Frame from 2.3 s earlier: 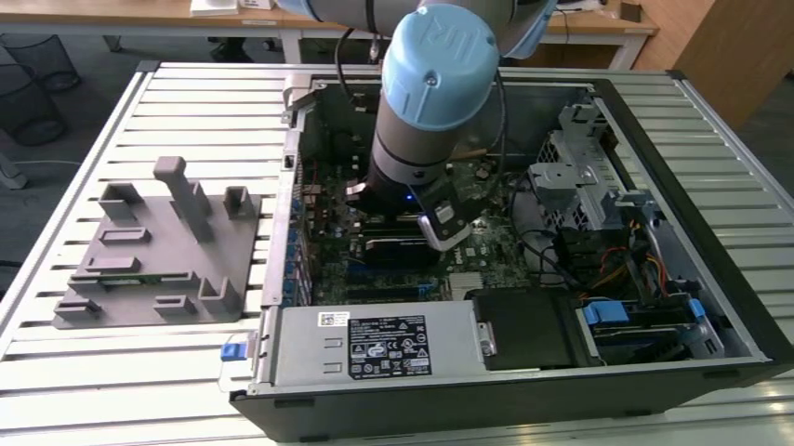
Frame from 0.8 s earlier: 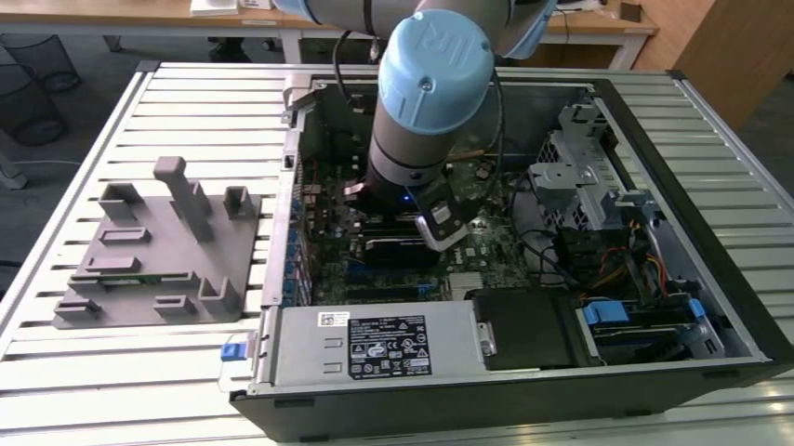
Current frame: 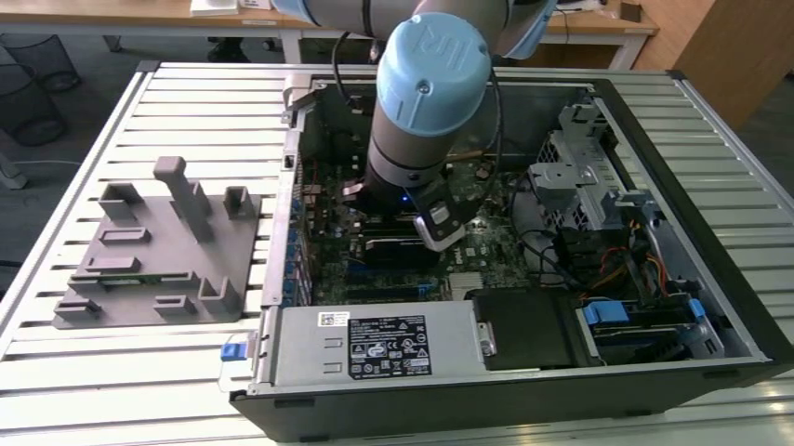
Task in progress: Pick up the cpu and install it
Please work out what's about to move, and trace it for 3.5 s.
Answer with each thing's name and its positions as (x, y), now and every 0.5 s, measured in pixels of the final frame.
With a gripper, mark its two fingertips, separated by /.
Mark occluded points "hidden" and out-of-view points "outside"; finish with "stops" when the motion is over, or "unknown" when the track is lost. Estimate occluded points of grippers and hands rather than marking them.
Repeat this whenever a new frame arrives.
gripper: (385, 222)/(385, 222) (385, 221)/(384, 221) (384, 220)/(384, 220) (383, 219)/(383, 219) (382, 217)/(382, 217) (381, 217)/(381, 217) (381, 212)/(381, 212) (381, 205)/(381, 205)

